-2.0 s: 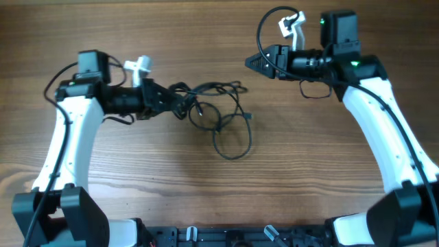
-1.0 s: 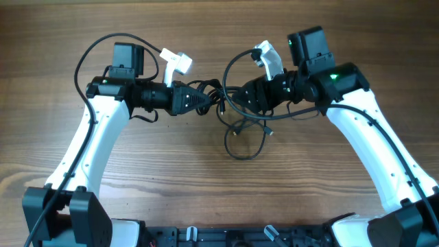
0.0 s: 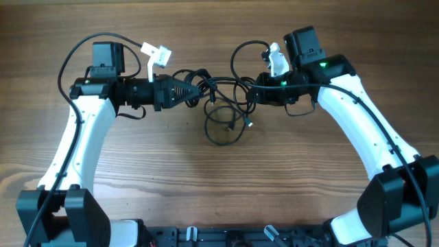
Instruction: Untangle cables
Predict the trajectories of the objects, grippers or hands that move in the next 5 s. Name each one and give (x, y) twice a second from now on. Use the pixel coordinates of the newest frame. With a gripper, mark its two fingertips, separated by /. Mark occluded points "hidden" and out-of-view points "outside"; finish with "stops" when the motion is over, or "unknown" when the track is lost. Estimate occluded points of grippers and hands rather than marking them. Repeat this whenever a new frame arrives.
thick black cable: (218, 97) (235, 104) (241, 106) (241, 106) (229, 101) (211, 96) (211, 96) (223, 99) (239, 97) (246, 101) (246, 107)
thin black USB cable: (225, 101) (240, 101) (246, 102) (246, 102) (235, 97) (221, 95) (221, 97) (230, 103) (249, 101) (256, 105) (255, 110)
black cable with silver plug: (226, 96) (241, 99) (247, 100) (247, 100) (238, 99) (225, 97) (225, 99) (237, 104) (260, 103) (266, 107) (265, 110)
robot's left gripper: (197, 90)/(197, 90) (196, 103)/(203, 106) (198, 95)/(211, 96) (208, 102)/(218, 102) (213, 94)/(213, 94) (198, 73)/(198, 73) (182, 77)/(182, 76) (174, 81)/(174, 81) (139, 85)/(139, 85) (155, 95)/(157, 94) (172, 88)/(202, 82)
robot's right gripper: (248, 96)/(253, 97) (250, 91)/(250, 91) (250, 92)/(251, 92) (250, 93)/(251, 93) (252, 96)/(252, 96) (249, 111)/(249, 111) (258, 109)/(258, 109) (272, 87)/(273, 87) (304, 88)/(304, 88) (298, 90)/(299, 90) (284, 93)/(285, 94)

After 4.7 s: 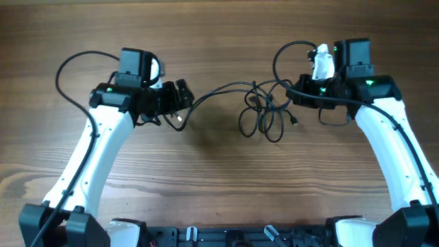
thick black cable: (246, 105) (247, 108) (248, 111) (247, 111) (247, 111) (239, 113) (225, 113) (218, 108) (211, 104) stops
thin black USB cable: (255, 108) (254, 111) (254, 114) (254, 114) (253, 114) (243, 116) (226, 116) (215, 112) (204, 110) stops
black cable with silver plug: (265, 110) (265, 111) (265, 111) (266, 111) (266, 111) (258, 109) (244, 106) (230, 106) (214, 107) stops
robot's left gripper: (163, 107)/(191, 97) (200, 85)/(225, 85) (251, 98)/(265, 96) (253, 94)/(261, 92) (258, 95)/(259, 95) (255, 83)/(255, 83) (194, 82)/(195, 82) (152, 88)/(153, 88) (174, 80)/(175, 80) (170, 69)/(170, 69) (173, 63)/(173, 63)
robot's right gripper: (288, 93)/(288, 93) (284, 93)/(285, 94) (284, 94)/(284, 94) (284, 94)/(284, 94) (284, 94)/(284, 94) (281, 98)/(282, 98) (278, 103)/(278, 103) (280, 95)/(288, 98) (244, 94)/(259, 90) (221, 105)/(234, 98) (199, 114)/(207, 106)

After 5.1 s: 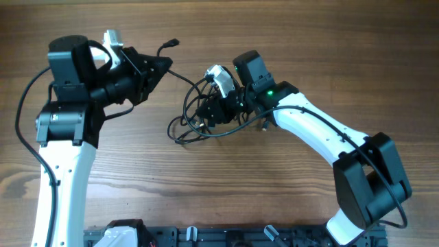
thick black cable: (209, 107) (229, 90) (247, 78) (252, 89) (255, 97) (253, 101) (251, 104) (251, 105) (251, 105) (250, 103) (242, 101)
thin black USB cable: (202, 110) (202, 111) (203, 112) (207, 116) (212, 118) (216, 118) (220, 118) (221, 118) (221, 118) (221, 118) (215, 120)
black cable with silver plug: (213, 107) (215, 109) (217, 110) (222, 113) (226, 115) (229, 115) (233, 115) (233, 115) (233, 115) (233, 115) (225, 115)
robot's left gripper: (170, 62)/(170, 62) (153, 83)/(153, 83) (143, 91)/(143, 91) (157, 101)/(157, 101) (170, 102)/(185, 96) (224, 90)/(241, 92) (237, 101)/(246, 103) (235, 109)/(242, 111) (232, 103)/(245, 107) (235, 105)/(246, 109) (240, 105)/(240, 105)
robot's right gripper: (198, 112)/(205, 106) (232, 80)/(233, 80) (319, 71)/(320, 71) (311, 109)/(311, 109) (296, 102)/(296, 102) (283, 94)/(306, 105) (284, 94)/(307, 105) (284, 95)/(307, 105) (284, 95)/(307, 105) (284, 95)/(307, 106) (281, 95)/(301, 104)

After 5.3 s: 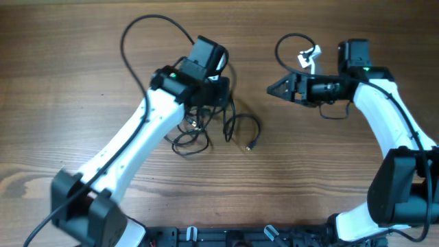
thick black cable: (223, 103) (209, 93) (216, 96) (214, 93) (229, 85) (248, 75) (243, 69) (223, 65) (203, 62) (194, 61) (192, 62)
thin black USB cable: (199, 126) (193, 121) (208, 124) (206, 125) (215, 112) (225, 96) (229, 93) (226, 100) (224, 107) (223, 112) (222, 117)
black cable with silver plug: (206, 118) (202, 111) (211, 117) (210, 118) (220, 105) (232, 89) (236, 86) (234, 93) (232, 100) (231, 103) (230, 105)
robot's left gripper: (219, 92)/(219, 92) (200, 60)/(200, 60) (201, 63)/(201, 63) (202, 63)/(202, 63) (174, 63)/(174, 62) (143, 79)/(143, 79) (156, 83)/(156, 83) (123, 83)/(123, 83) (151, 10)/(151, 10) outside outside
robot's right gripper: (267, 91)/(281, 95) (234, 82)/(246, 86) (235, 79)/(243, 74) (207, 95)/(213, 87) (230, 81)/(230, 81) (293, 70)/(293, 70) (348, 66)/(348, 66) (364, 90)/(365, 91) (282, 75)/(288, 75) (259, 73)/(265, 63) (237, 79)/(249, 69)

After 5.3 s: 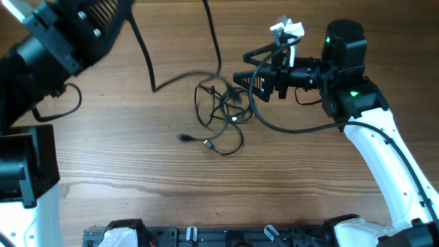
thick black cable: (191, 63) (193, 65) (194, 67) (207, 61) (235, 41) (239, 39) (276, 36) (354, 31) (397, 37) (389, 60) (385, 65)
black cable with silver plug: (230, 106) (229, 108) (229, 109) (230, 109) (235, 106) (239, 105) stops
robot's left gripper: outside (159, 15)/(159, 15) (160, 18)/(160, 18) (163, 30)/(174, 30) (133, 71)/(162, 52) (132, 71)/(161, 52) (132, 71)/(160, 53) (130, 71)/(160, 53) (130, 72)/(160, 54) stops
robot's right gripper: (235, 78)/(244, 58) (217, 113)/(214, 85) (208, 98)/(208, 94) (220, 75)/(221, 75) outside outside outside outside outside outside (376, 29)/(398, 49)

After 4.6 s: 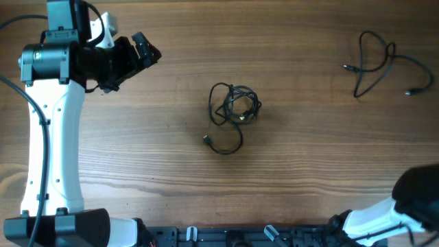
thick black cable: (384, 65) (385, 65) (381, 65) (381, 65) (381, 65) (381, 65) (381, 65) (375, 65) (367, 63) stops
thin black USB cable: (228, 121) (228, 121) (228, 121) (228, 121) (231, 120) (234, 120) (238, 118) (235, 116) (192, 94) (184, 70) (176, 65)
black cable with silver plug: (241, 106) (241, 106) (241, 106) (241, 106) (241, 105) (241, 104) (241, 103) (229, 102) (195, 97) (190, 84) (189, 83)
robot's left gripper: (130, 73)/(160, 55) (132, 74)/(161, 58) (188, 83)/(205, 81) (214, 99)/(232, 105) (222, 109)/(225, 110) (214, 100)/(237, 105) (229, 95)/(234, 97) (222, 90)/(223, 90) (160, 67)/(160, 67) (142, 40)/(142, 39) (128, 39)/(128, 38)
robot's right gripper: outside (342, 39)/(366, 52) (319, 52)/(345, 63) (319, 55)/(347, 66) (319, 58)/(346, 69) (319, 58)/(346, 69) (319, 58)/(346, 69) (315, 60)/(343, 69) (260, 72)/(286, 72) (235, 74)/(262, 69) (189, 85)/(210, 75)

